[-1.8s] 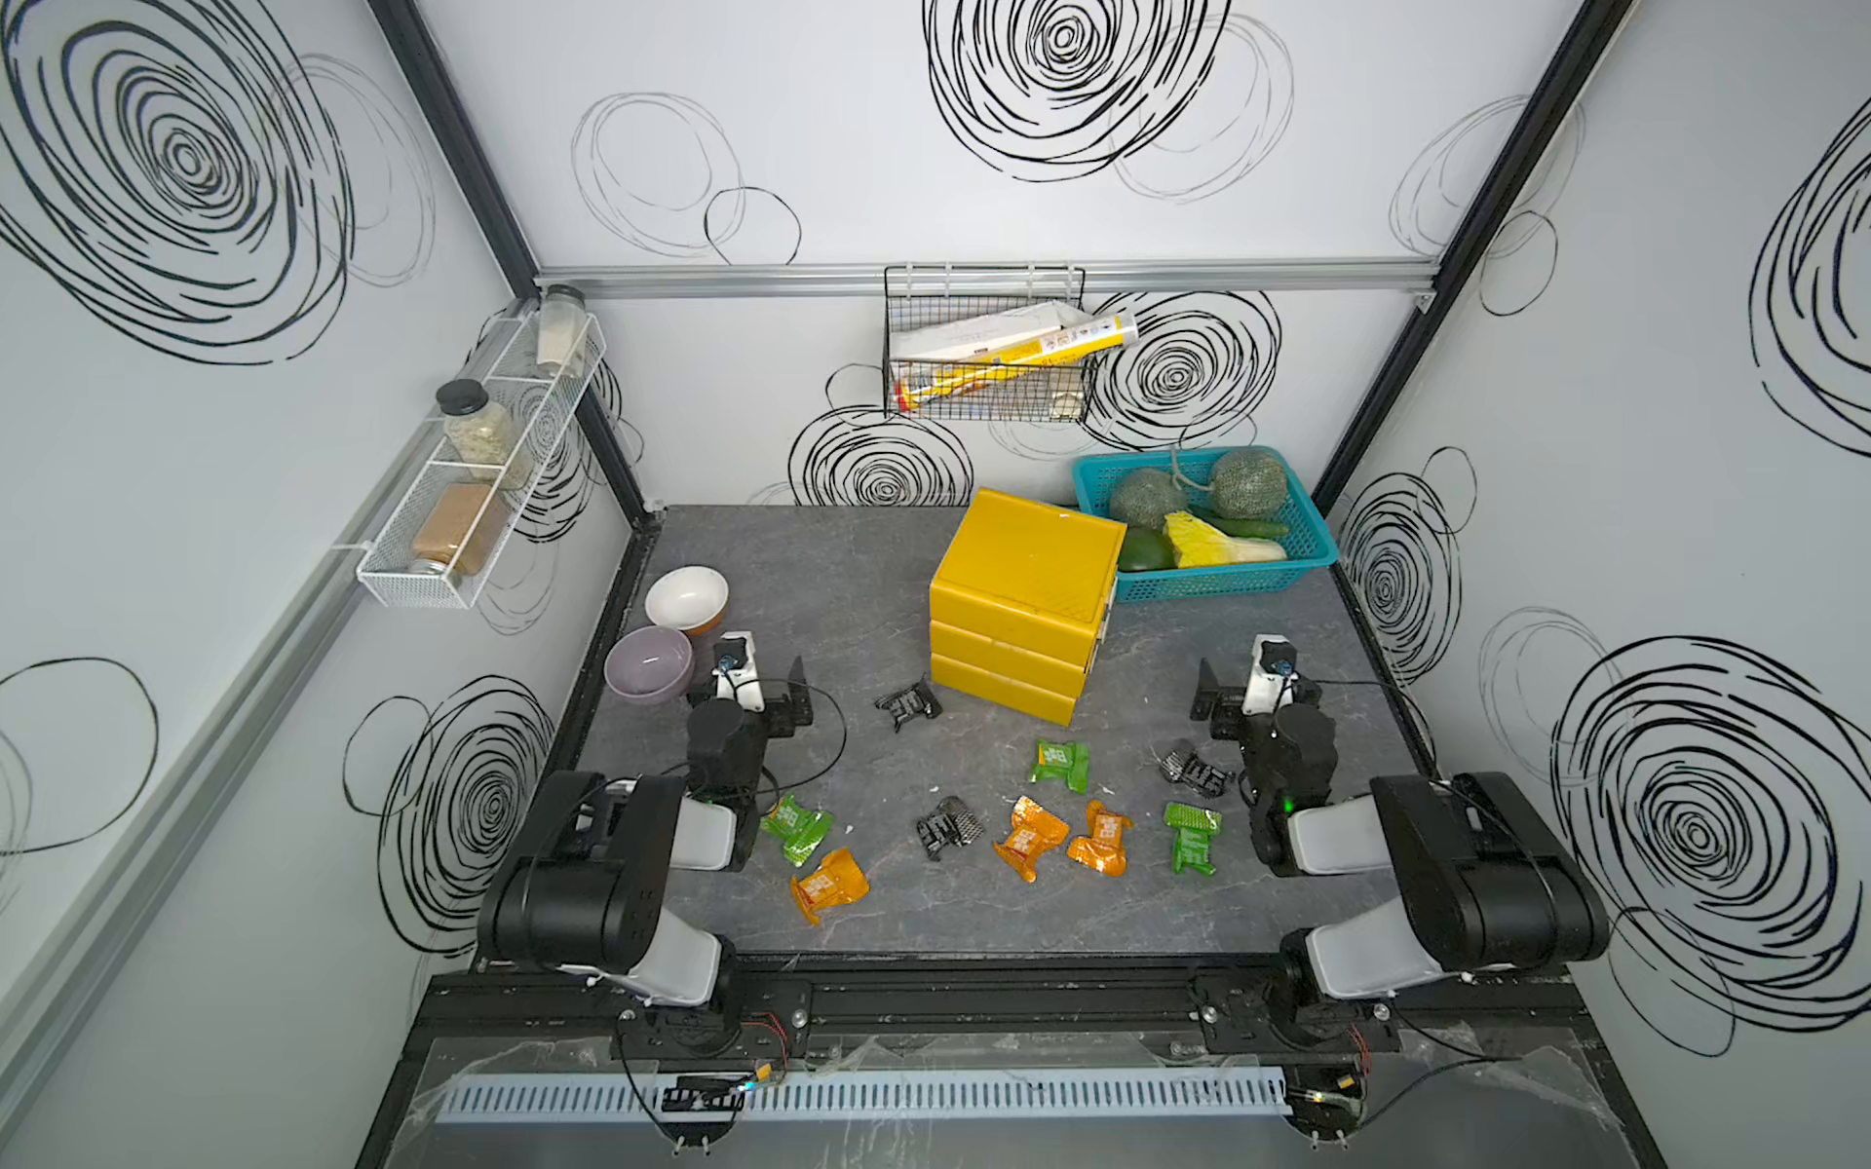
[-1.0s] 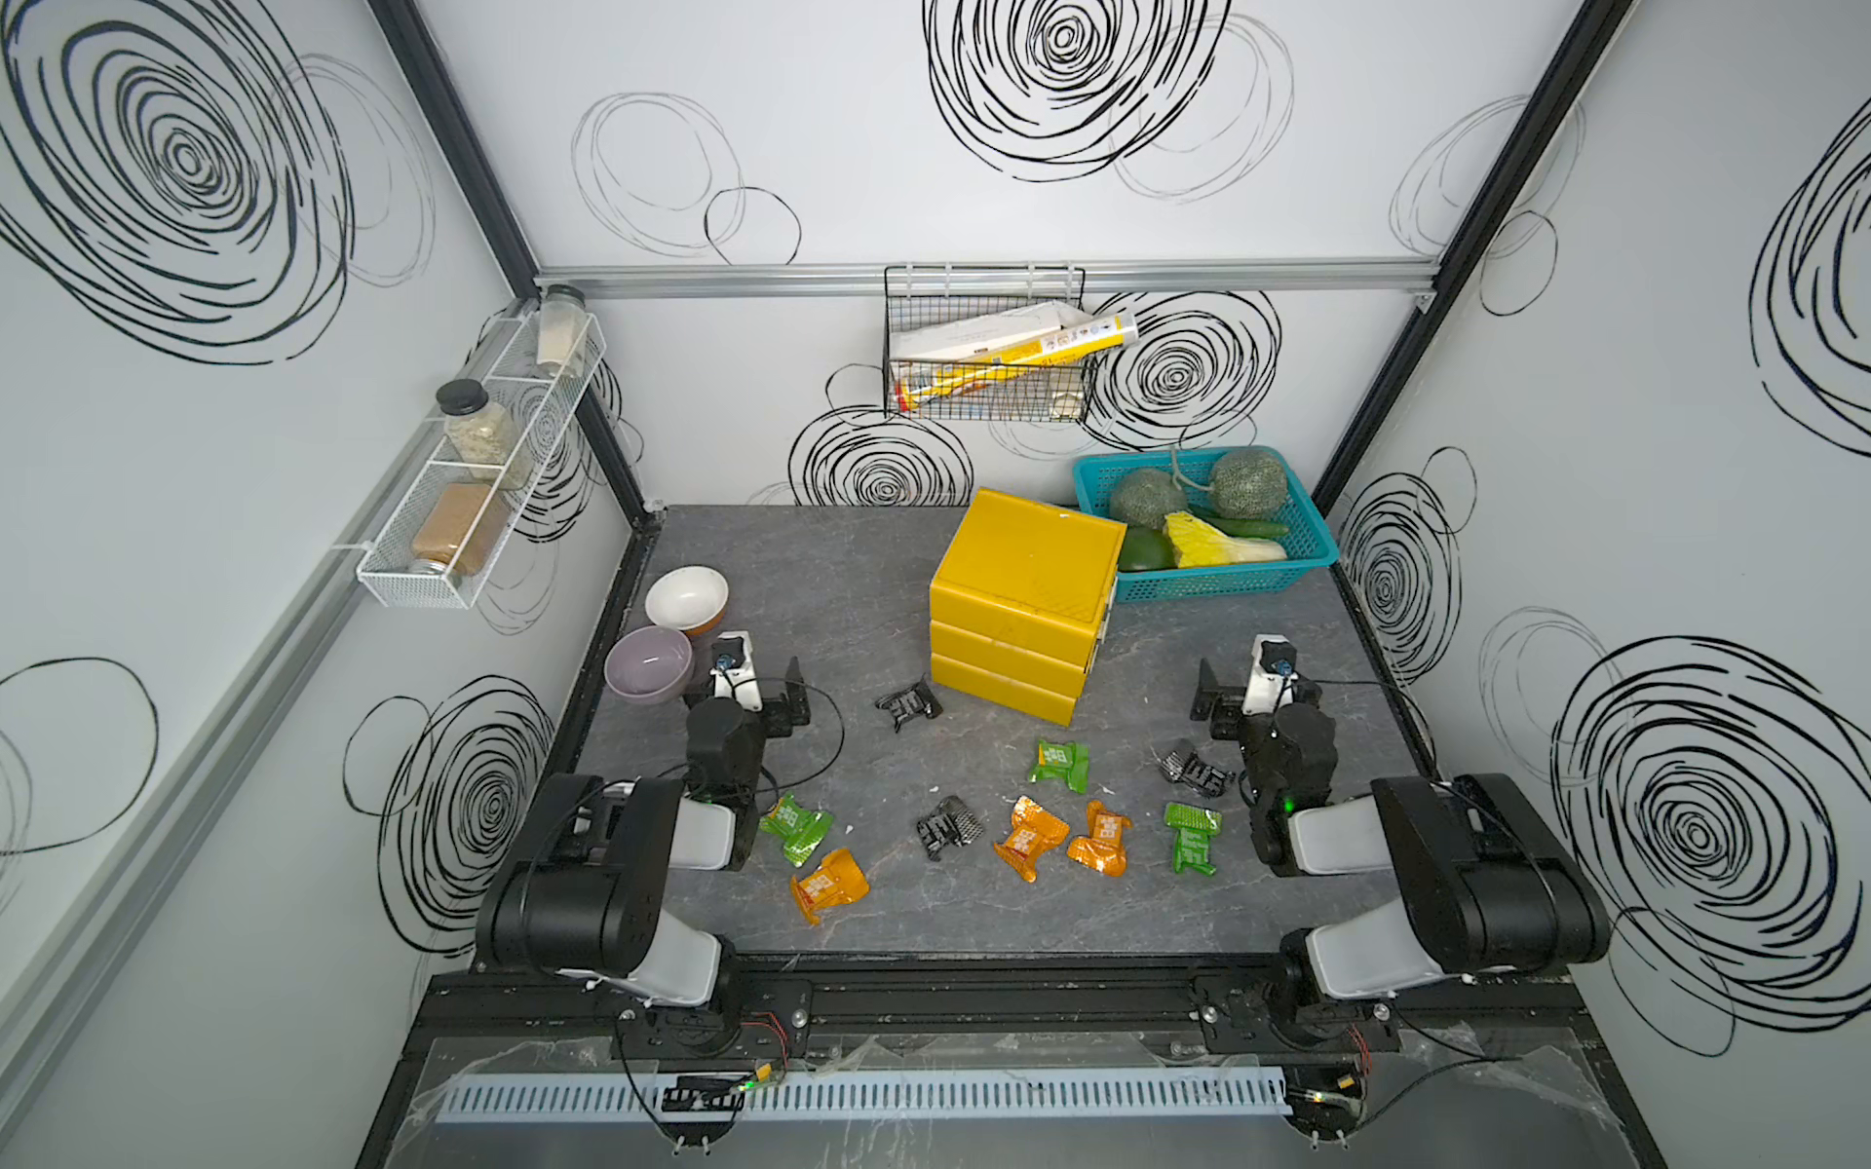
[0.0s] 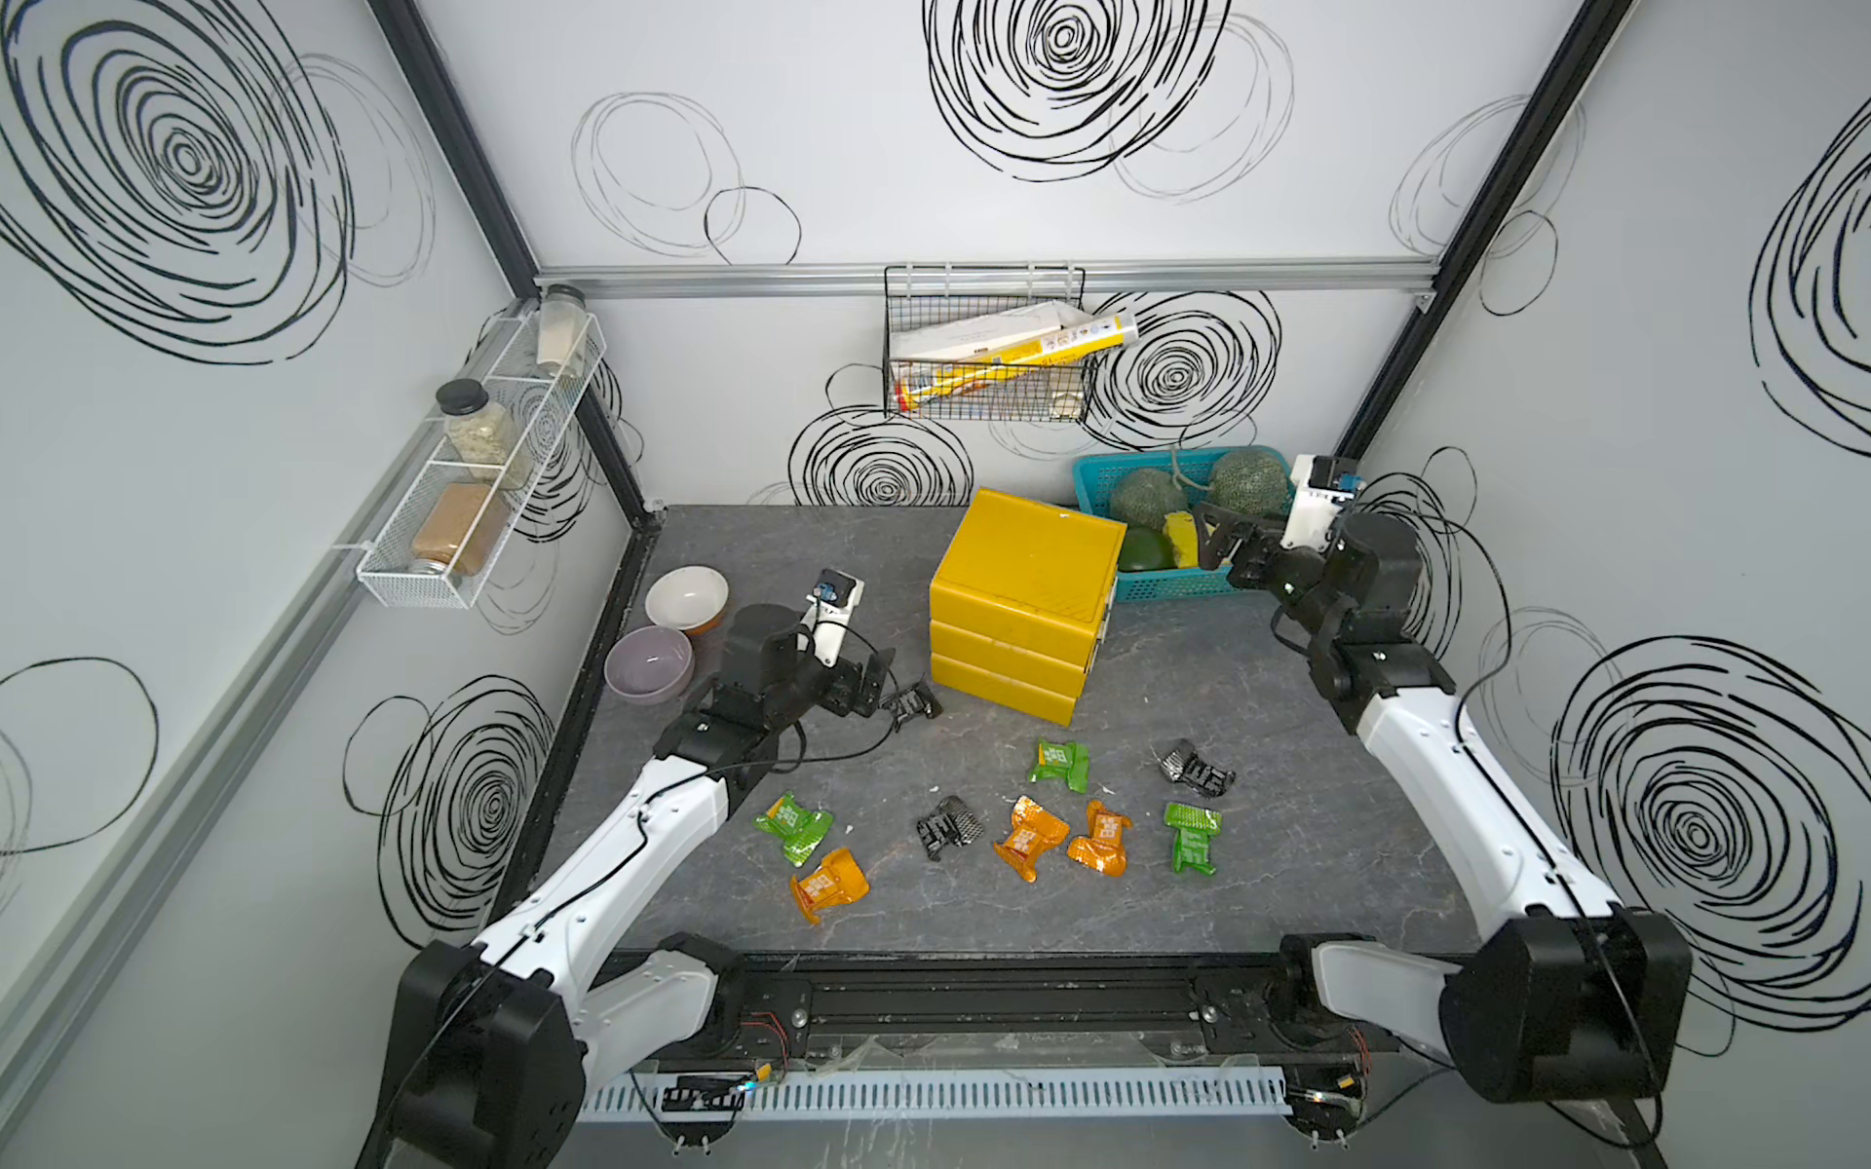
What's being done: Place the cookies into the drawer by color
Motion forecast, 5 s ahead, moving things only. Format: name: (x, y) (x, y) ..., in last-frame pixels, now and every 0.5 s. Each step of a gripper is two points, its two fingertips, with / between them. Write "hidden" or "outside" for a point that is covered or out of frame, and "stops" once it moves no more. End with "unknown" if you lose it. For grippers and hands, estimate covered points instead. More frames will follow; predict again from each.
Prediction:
yellow drawer cabinet: (1026, 602) (1026, 602) (1027, 599) (1031, 589) (1035, 579) (1035, 584) (1035, 584) (1035, 583) (1031, 572) (1023, 564) (1020, 561)
yellow drawer with white tab: (1029, 579) (1029, 579) (1030, 576) (1036, 567) (1041, 559) (1038, 564) (1038, 564) (1038, 560) (1032, 549) stops
robot's left gripper: (823, 620)/(891, 653) (867, 594)/(929, 633) (885, 572)/(947, 609) (893, 543)/(956, 575) (893, 517)/(957, 543) (879, 533)/(946, 557) (927, 621)/(985, 658) (957, 608)/(1008, 635) (947, 586)/(990, 600) (927, 576)/(966, 584) (910, 561)/(962, 573)
robot's right gripper: (1198, 507)/(1265, 515) (1130, 480)/(1177, 485) (1094, 503)/(1128, 509) (1085, 525)/(1119, 529) (1093, 535)/(1130, 541) (1093, 555)/(1131, 562) (1097, 559)/(1136, 567) (1096, 559)/(1135, 567) (1090, 562)/(1129, 568) (1071, 568)/(1109, 575) (1088, 555)/(1133, 559)

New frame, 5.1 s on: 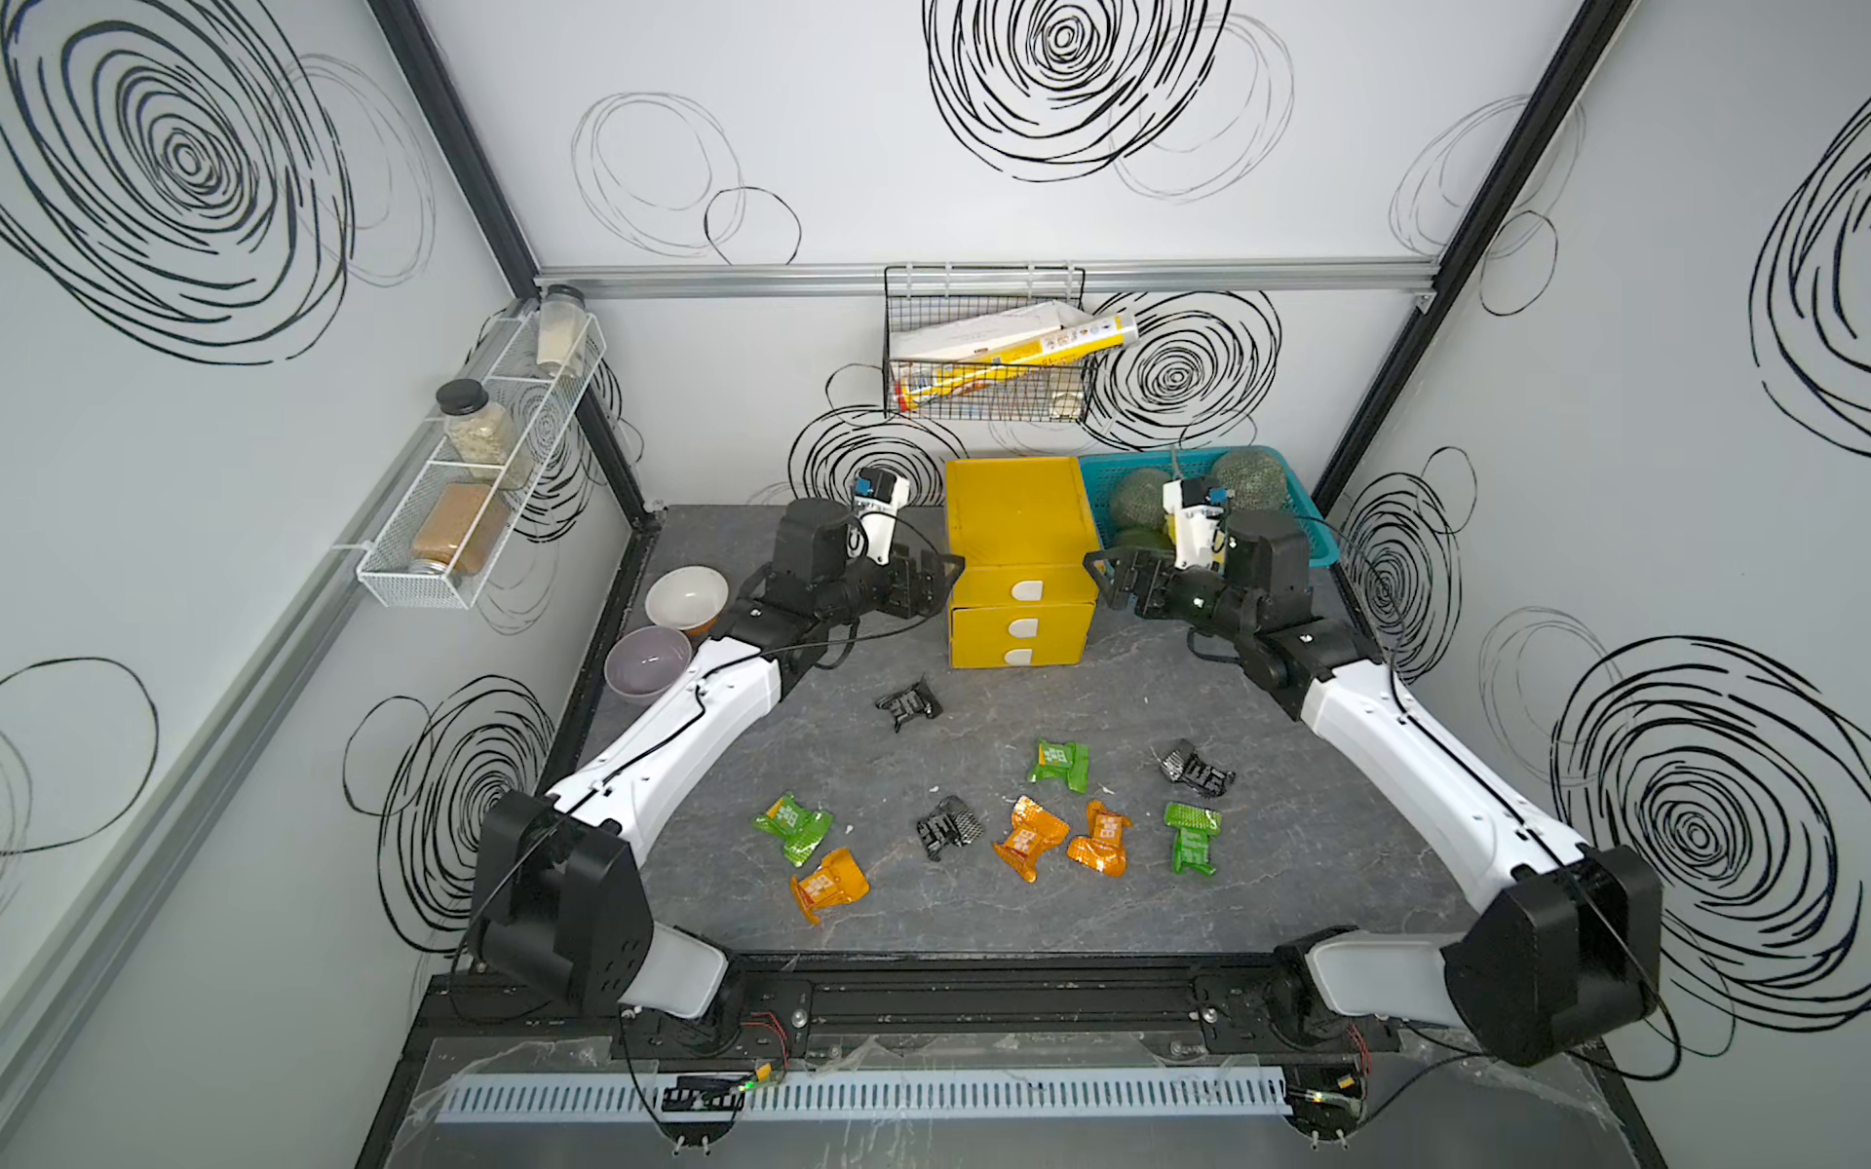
robot's right gripper: (1086, 558)/(1133, 562) (1044, 603)/(1098, 608) (1015, 613)/(1071, 617) (1014, 604)/(1070, 609) (1009, 588)/(1062, 592) (1016, 578)/(1050, 580) (1021, 576)/(1046, 578) (1022, 595)/(1045, 596) (1007, 584)/(1057, 587) (998, 577)/(1043, 577) (1012, 576)/(1039, 575)

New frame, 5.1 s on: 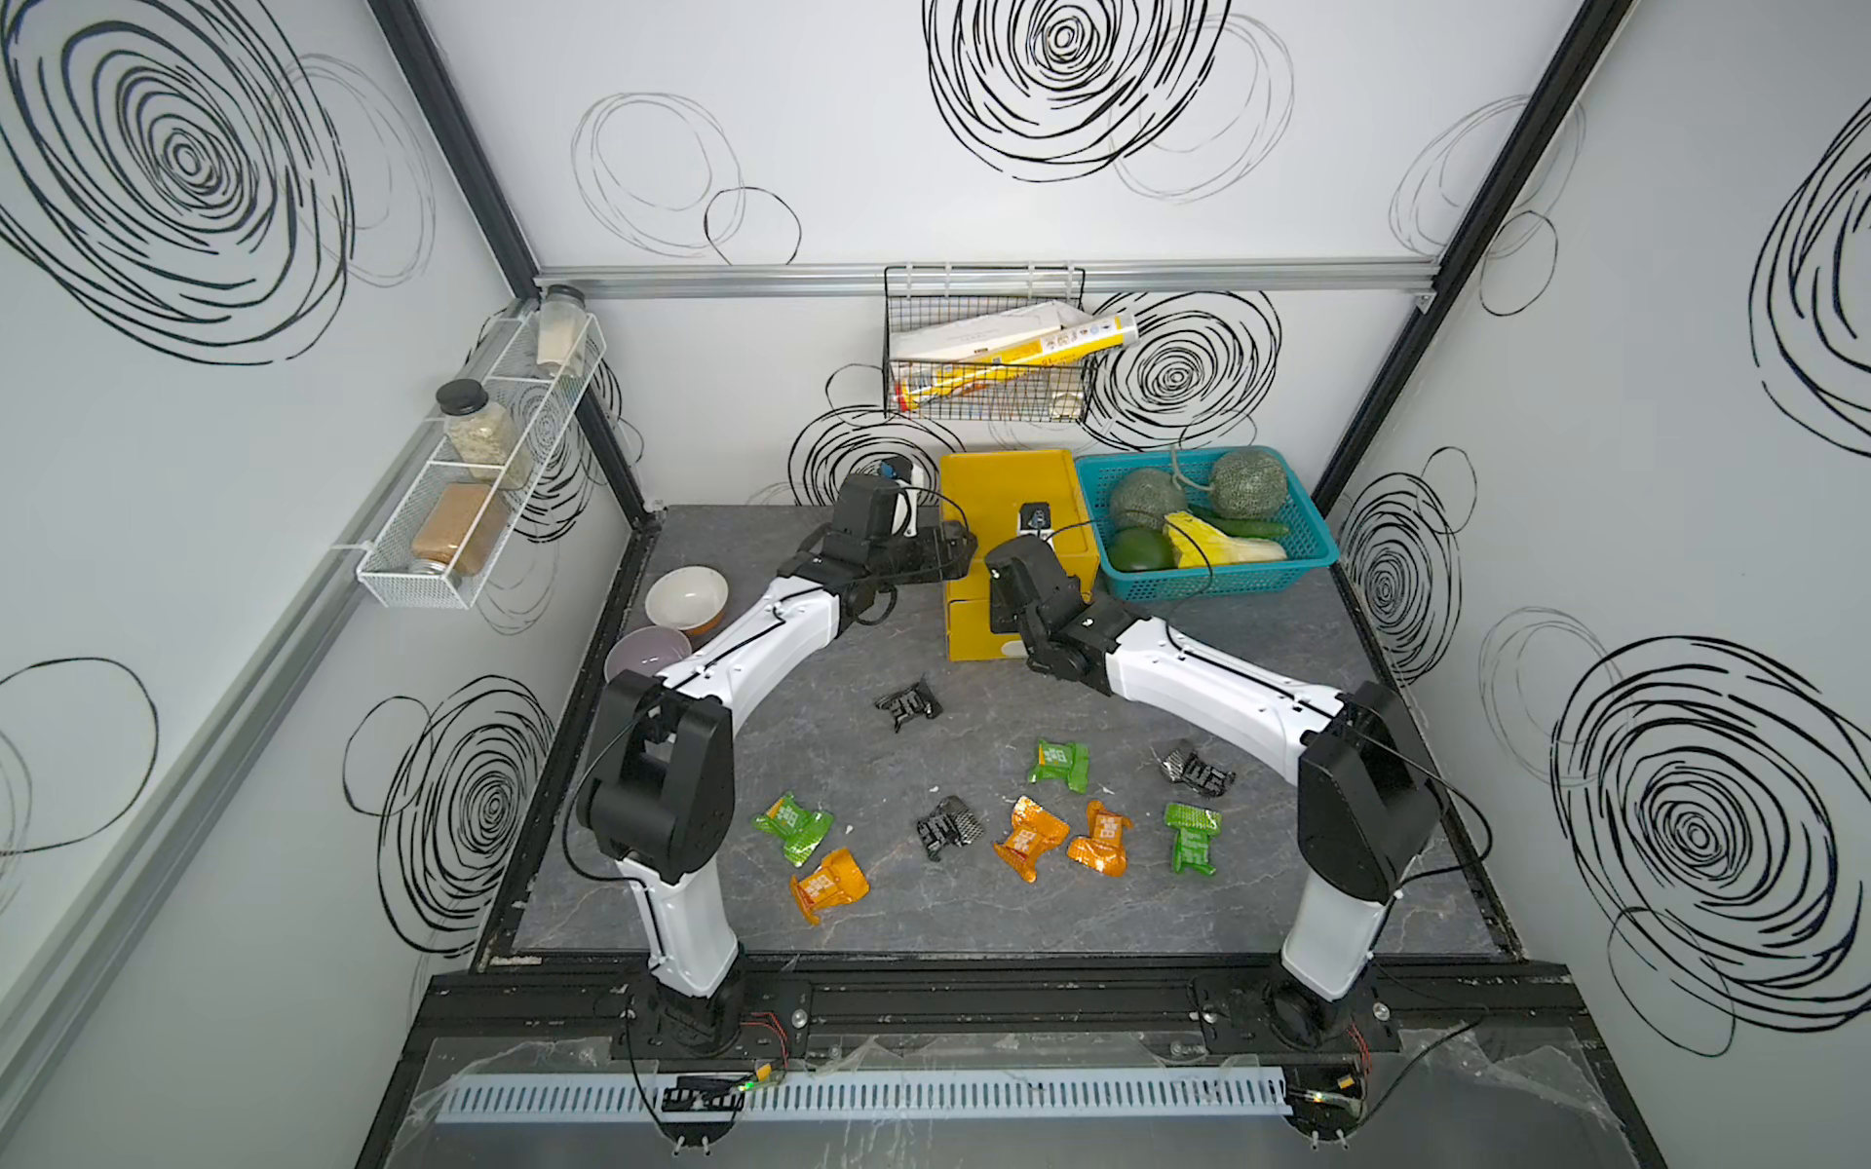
yellow drawer with white tab: (1020, 535) (1020, 543) (1022, 558) (1026, 576) (1029, 589) (1032, 602) stops
robot's left gripper: (923, 548)/(977, 544) (924, 548)/(977, 544) (925, 549)/(979, 545) (925, 550)/(979, 545) (925, 550)/(979, 545) (923, 551)/(978, 546) (901, 558)/(966, 560) (872, 587)/(938, 617) (871, 651)/(922, 700) (875, 674)/(922, 718) (887, 671)/(927, 706)
robot's right gripper: (1012, 576)/(1039, 575) (1015, 588)/(1042, 587) (1018, 608)/(1045, 608) (1018, 629)/(1046, 629) (1023, 650)/(1051, 649) (1013, 660)/(1057, 659) (1048, 679)/(1104, 680) (1078, 705)/(1157, 703) (1103, 732)/(1181, 708) (1085, 764)/(1150, 712) (1097, 775)/(1159, 715)

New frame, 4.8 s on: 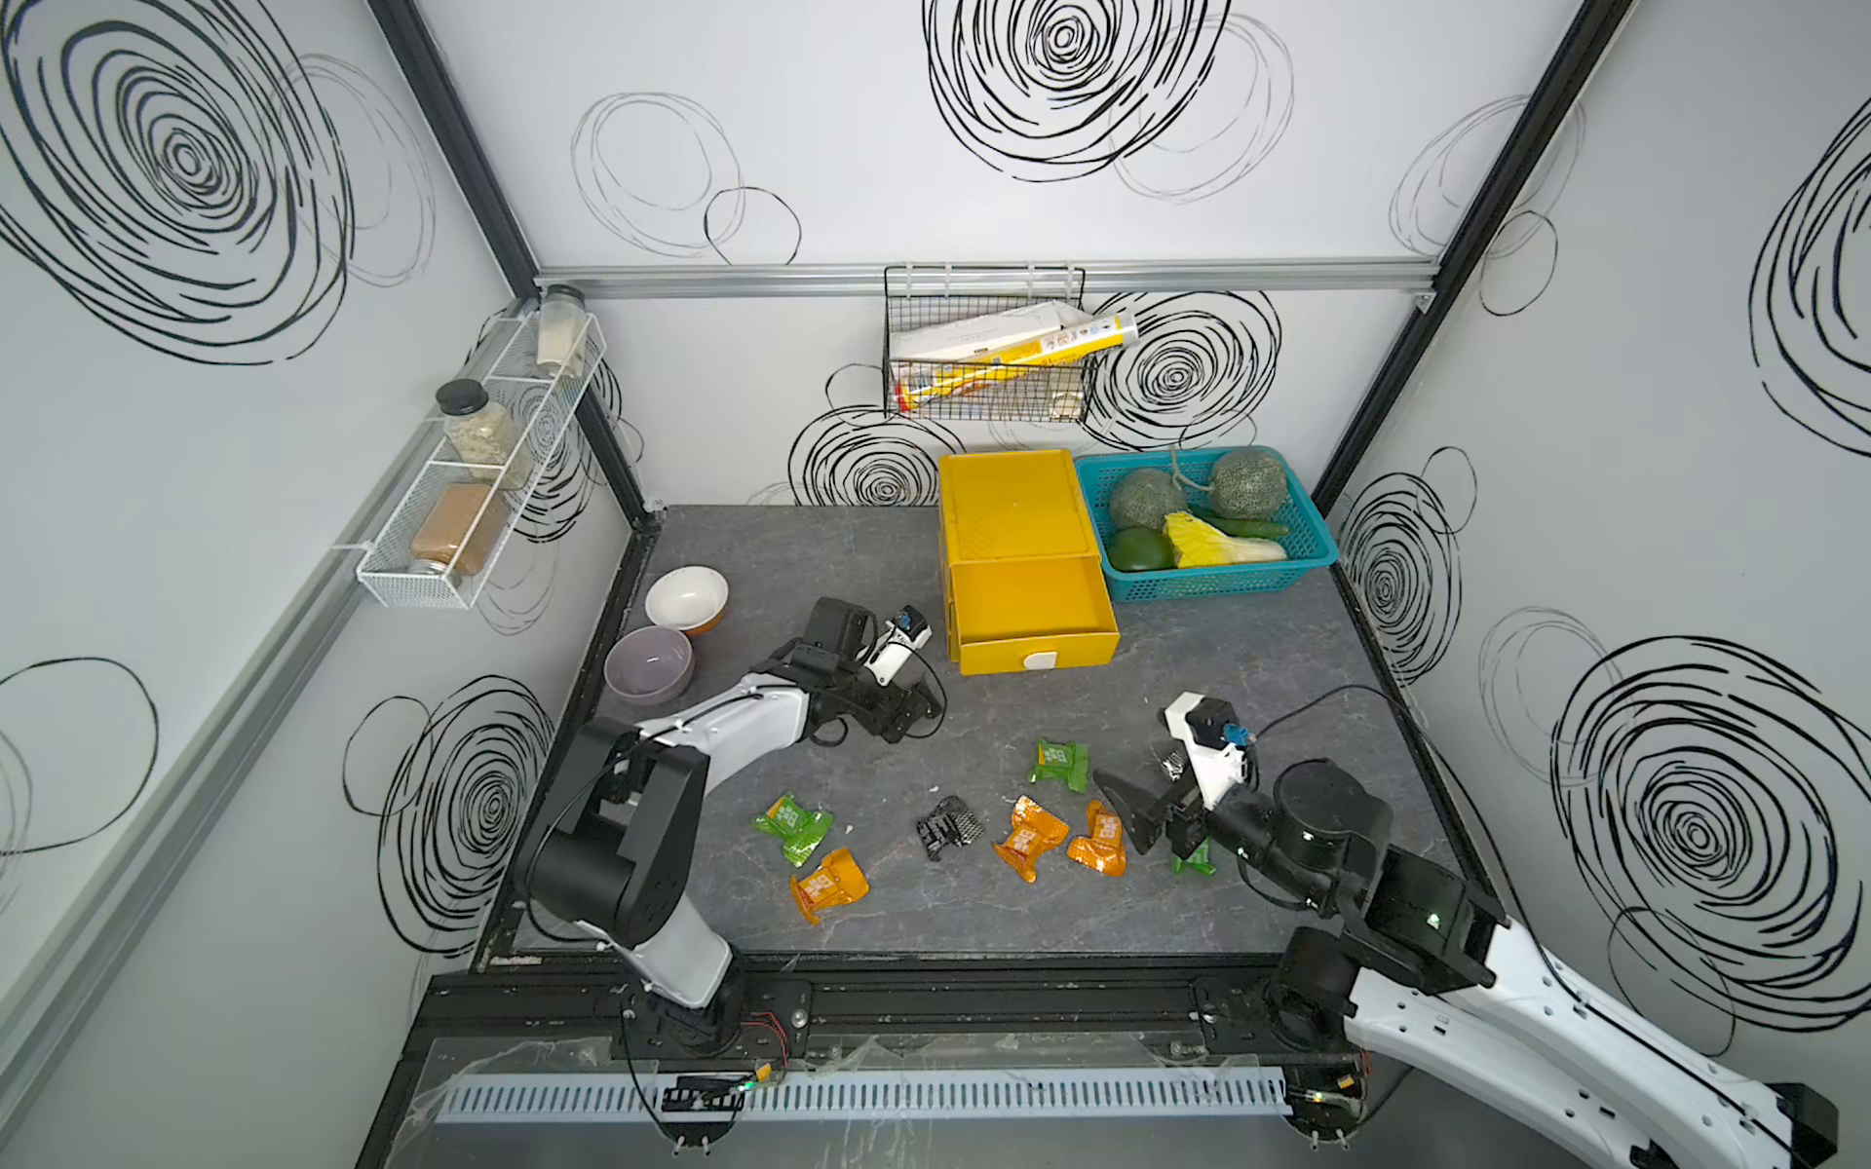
black cookie packet: (909, 704) (909, 704) (911, 704) (912, 695) (903, 652) (925, 581) (986, 569) (993, 610) stops
robot's left gripper: (882, 671)/(925, 710) (892, 691)/(927, 724) (898, 701)/(919, 720) (898, 698)/(914, 713) (886, 655)/(905, 669) (899, 582)/(920, 597) (987, 560)/(1006, 581) (967, 563)/(1014, 608) (906, 575)/(964, 625) (862, 643)/(920, 695) (844, 683)/(899, 730)
robot's right gripper: (1093, 775)/(1154, 716) (1095, 779)/(1155, 718) (1095, 779)/(1155, 718) (1097, 775)/(1158, 716) (1104, 771)/(1168, 713) (1105, 770)/(1169, 713) (1106, 768)/(1171, 712) (1106, 768)/(1171, 712) (1108, 759)/(1177, 709) (1116, 744)/(1192, 711) (1141, 733)/(1219, 739)

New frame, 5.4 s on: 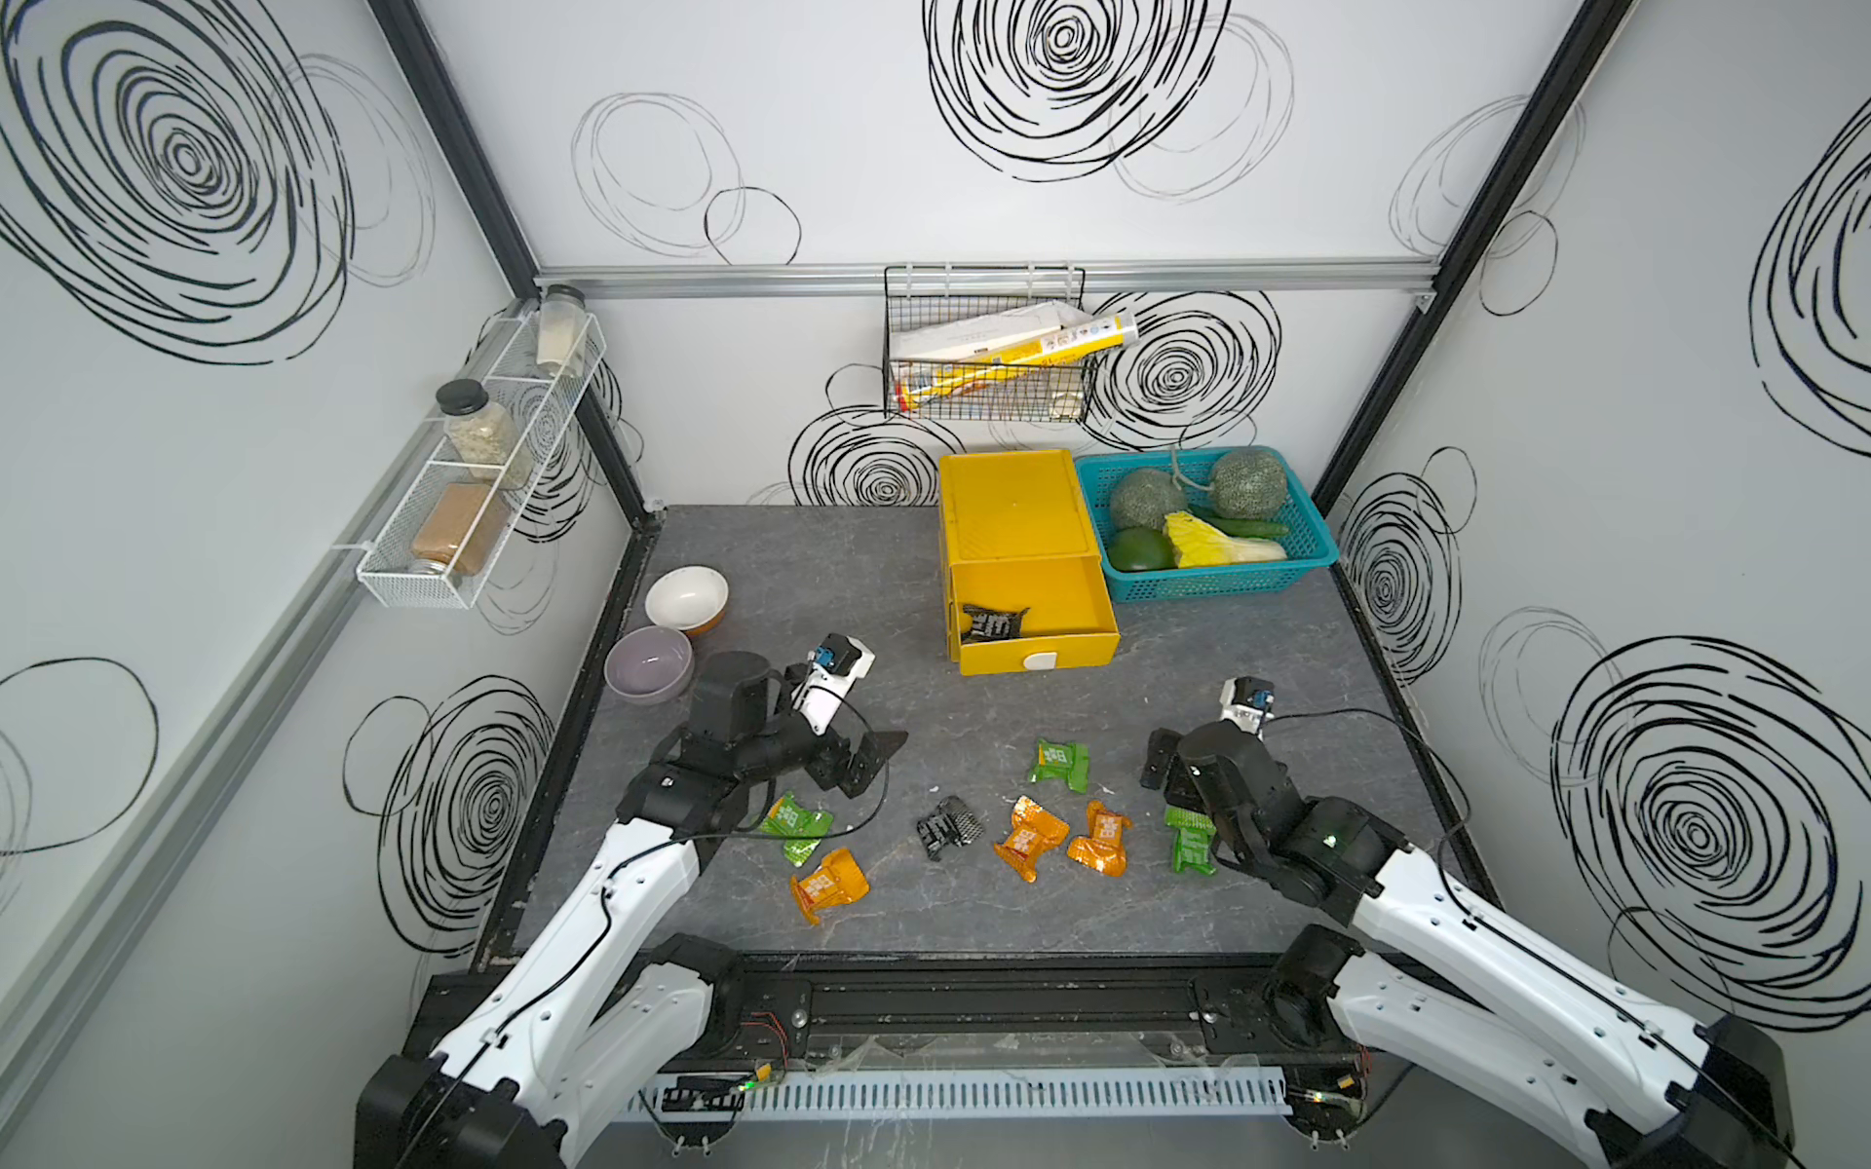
black cookie packet: hidden (1196, 769) (1196, 769) (1195, 768) (1193, 765) (1192, 756) (1188, 705) (1165, 612) (1105, 567) (1074, 592) (1064, 617)
robot's right gripper: (1152, 737)/(1230, 759) (1161, 747)/(1235, 776) (1164, 761)/(1236, 791) (1164, 761)/(1234, 789) (1176, 759)/(1213, 771) (1182, 756)/(1196, 760) (1183, 701)/(1197, 705) (1176, 583)/(1189, 587) (1108, 555)/(1119, 559) (1054, 555)/(1081, 563) (1073, 541)/(1111, 549)

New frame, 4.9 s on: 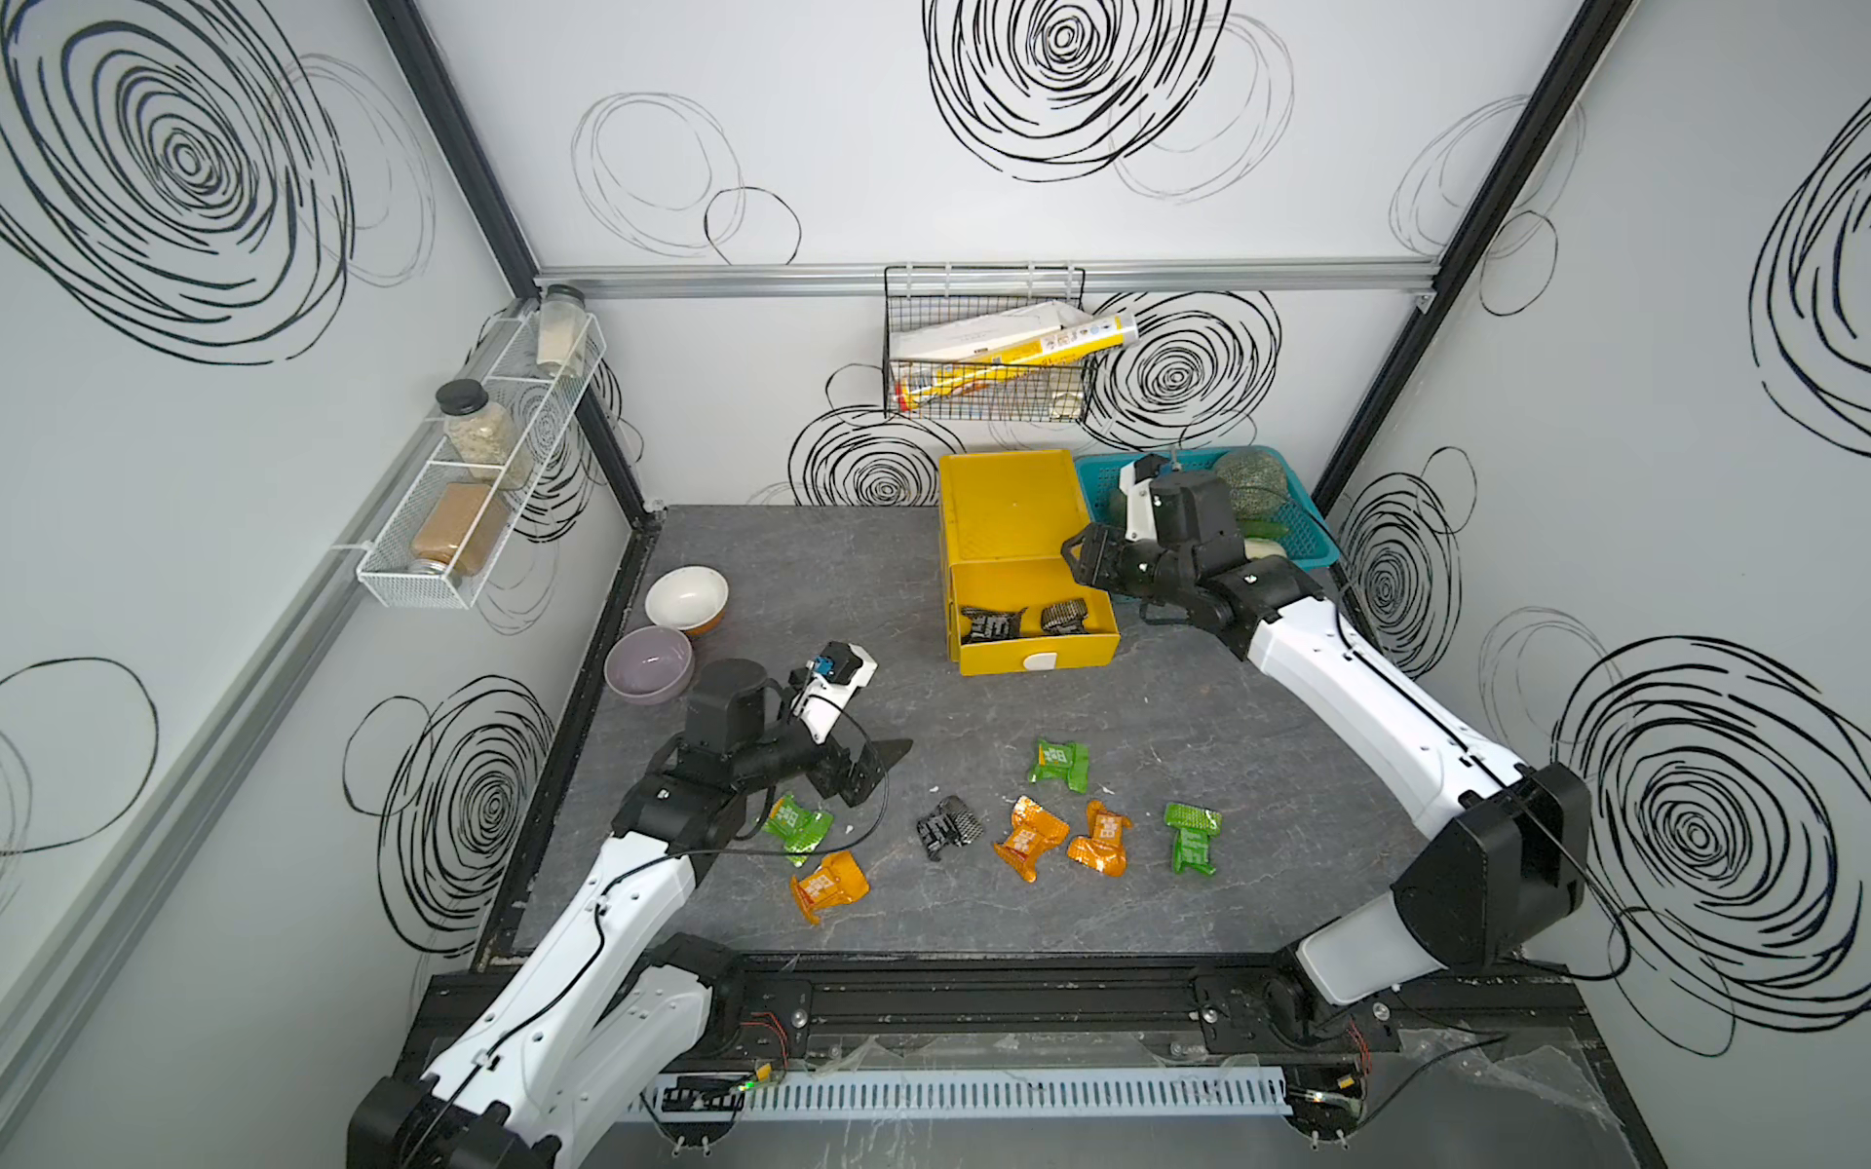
black cookie packet: (947, 827) (947, 827) (947, 827) (947, 827) (947, 827) (947, 827) (947, 827) (947, 827) (946, 826) (938, 809) (927, 780)
robot's left gripper: (859, 688)/(909, 744) (865, 692)/(911, 751) (878, 706)/(920, 770) (895, 725)/(931, 793) (921, 768)/(949, 841) (925, 791)/(949, 866) (919, 806)/(944, 876) (928, 812)/(951, 869) (941, 820)/(952, 845) (933, 801)/(945, 825) (894, 729)/(911, 749)
robot's right gripper: (1064, 545)/(1098, 553) (1107, 550)/(1168, 555) (1127, 632)/(1200, 619) (1140, 692)/(1213, 665) (1148, 711)/(1219, 675) (1147, 772)/(1208, 714) (1141, 790)/(1196, 723) stops

